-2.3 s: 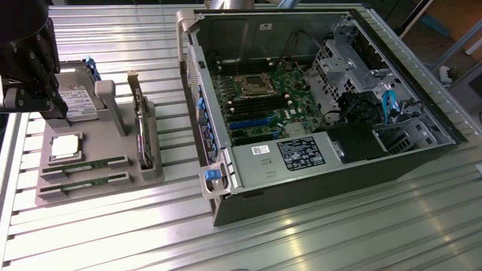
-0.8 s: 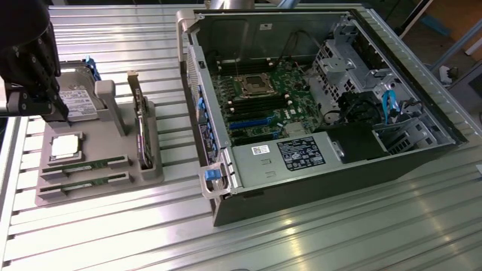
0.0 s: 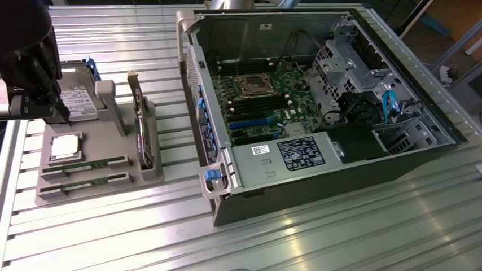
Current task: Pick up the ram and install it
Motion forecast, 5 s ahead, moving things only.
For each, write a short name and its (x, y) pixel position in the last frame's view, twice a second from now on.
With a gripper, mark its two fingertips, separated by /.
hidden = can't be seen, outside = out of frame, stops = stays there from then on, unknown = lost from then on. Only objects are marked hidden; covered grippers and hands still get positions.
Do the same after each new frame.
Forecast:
black robot gripper: (67, 120)/(59, 80) (67, 121)/(60, 81) (68, 122)/(60, 82) (68, 123)/(60, 83) (68, 124)/(61, 84) (69, 126)/(63, 90) (70, 129)/(65, 98) (72, 133)/(67, 105) (74, 136)/(70, 112) (77, 139)/(73, 119) (79, 142)/(76, 125)

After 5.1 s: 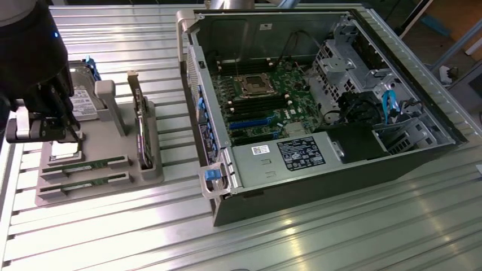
black robot gripper: (79, 142)/(76, 126) (80, 144)/(78, 129) (81, 146)/(79, 132) (82, 149)/(81, 135) (83, 152)/(83, 139) (84, 154)/(84, 141) stops

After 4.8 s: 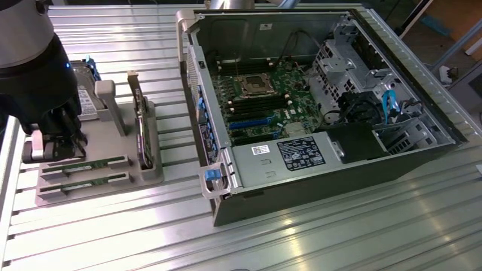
black robot gripper: (85, 156)/(85, 144) (85, 156)/(85, 144) (85, 156)/(85, 144) (86, 157)/(86, 145) (86, 158)/(86, 146) (87, 159)/(87, 147) (88, 161)/(88, 149) (90, 164)/(89, 152) (93, 167)/(91, 154) stops

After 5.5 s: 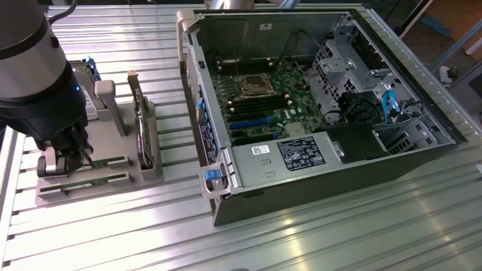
black robot gripper: (93, 167)/(92, 154) (93, 168)/(92, 155) (94, 169)/(93, 157) (94, 170)/(94, 159) (95, 172)/(95, 161) (96, 174)/(96, 163) (97, 175)/(98, 164) (98, 176)/(99, 165) stops

